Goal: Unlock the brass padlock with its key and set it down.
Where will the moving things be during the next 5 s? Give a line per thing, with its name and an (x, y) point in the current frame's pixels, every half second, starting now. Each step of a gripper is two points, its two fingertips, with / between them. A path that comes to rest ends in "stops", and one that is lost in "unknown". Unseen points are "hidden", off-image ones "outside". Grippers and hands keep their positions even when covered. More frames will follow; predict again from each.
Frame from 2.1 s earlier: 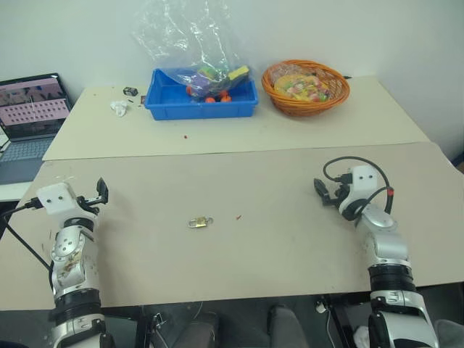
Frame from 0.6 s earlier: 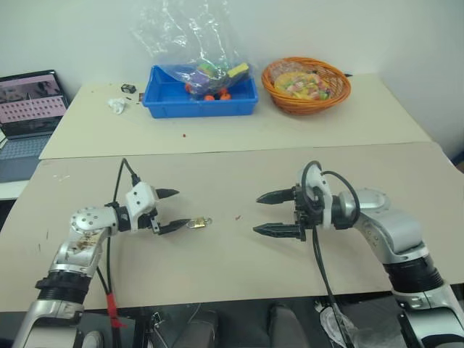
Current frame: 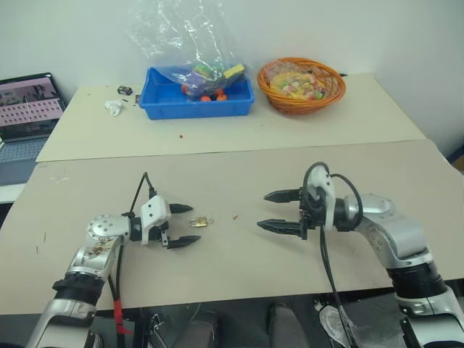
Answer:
brass padlock with key: (200, 223) (203, 221) (204, 219) (211, 212) (216, 208) (219, 209) stops
left gripper: (194, 209)/(201, 237) (205, 209)/(210, 230) (207, 213)/(210, 223) (214, 206)/(217, 216) (220, 201)/(222, 211) (223, 202)/(224, 213) stops
right gripper: (264, 198)/(257, 223) (264, 191)/(255, 217) (263, 188)/(253, 213) (256, 190)/(245, 210) (247, 197)/(236, 212) (241, 201)/(230, 215) (234, 203)/(227, 213) (228, 204)/(225, 208) (226, 203)/(223, 207) (228, 204)/(223, 208) (230, 206)/(225, 210)

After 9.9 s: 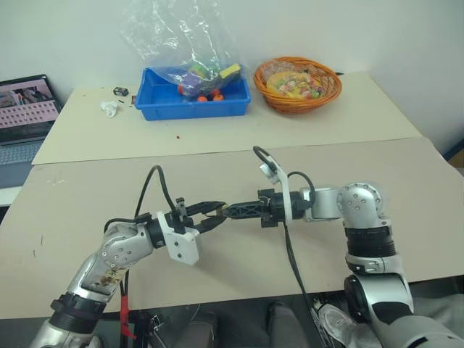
brass padlock with key: (220, 211) (219, 210) (222, 209) (232, 208) (242, 206) (234, 212) (231, 212) (231, 215) (229, 218) (231, 231) (233, 223)
left gripper: (225, 203)/(226, 216) (224, 202)/(225, 215) (223, 202)/(224, 215) (219, 204)/(223, 218) (215, 207)/(221, 221) (224, 223)/(225, 225) (224, 218)/(225, 220) (224, 216)/(225, 219) (223, 215)/(225, 218) (225, 218)/(227, 220) (223, 214)/(225, 216)
right gripper: (225, 211)/(221, 212) (224, 210)/(221, 211) (226, 209)/(224, 210) (236, 209)/(233, 211) (245, 209)/(242, 211) (238, 214)/(236, 217) (236, 214)/(233, 218) (236, 217)/(233, 222) (235, 219)/(232, 225) (236, 232)/(233, 239) (239, 225)/(236, 231)

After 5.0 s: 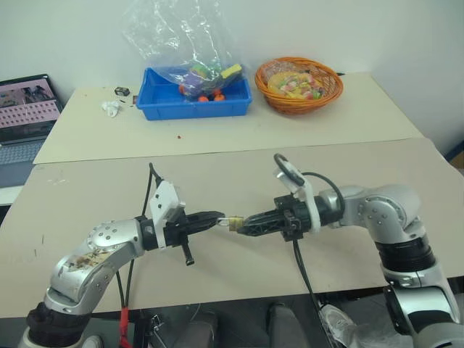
brass padlock with key: (233, 223) (235, 204) (229, 210) (231, 203) (233, 210) (231, 218) (231, 221) (233, 218) (240, 203) (234, 207) (234, 196)
right gripper: (239, 225)/(236, 231) (241, 207)/(238, 213) (234, 213)/(231, 218) (237, 206)/(234, 211) (238, 212)/(235, 217) (237, 220)/(234, 226) (237, 223)/(234, 230) (239, 220)/(236, 225) (245, 205)/(243, 210) (239, 209)/(236, 214) (239, 198)/(236, 203)

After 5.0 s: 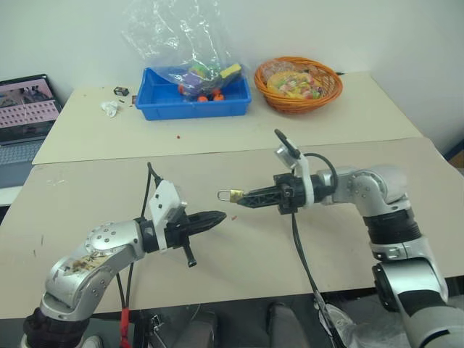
brass padlock with key: (234, 196) (231, 206) (229, 212) (230, 210) (231, 212) (232, 216) (241, 214) (242, 213) (242, 215) (246, 216) (246, 216)
left gripper: (225, 213)/(226, 215) (224, 215)/(226, 217) (223, 215)/(225, 217) (224, 211)/(225, 214) (225, 209)/(226, 211) (225, 208)/(227, 210) (220, 212)/(222, 214) (216, 214)/(217, 216) (214, 215)/(215, 217) (204, 218)/(206, 220) (135, 193)/(137, 193)
right gripper: (239, 198)/(236, 203) (237, 208)/(234, 213) (234, 214)/(231, 219) (235, 212)/(232, 217) (236, 213)/(233, 218) (237, 218)/(234, 223) (245, 217)/(242, 221) (245, 215)/(243, 219) (243, 215)/(239, 218) (274, 199)/(271, 201) (326, 181)/(321, 181)

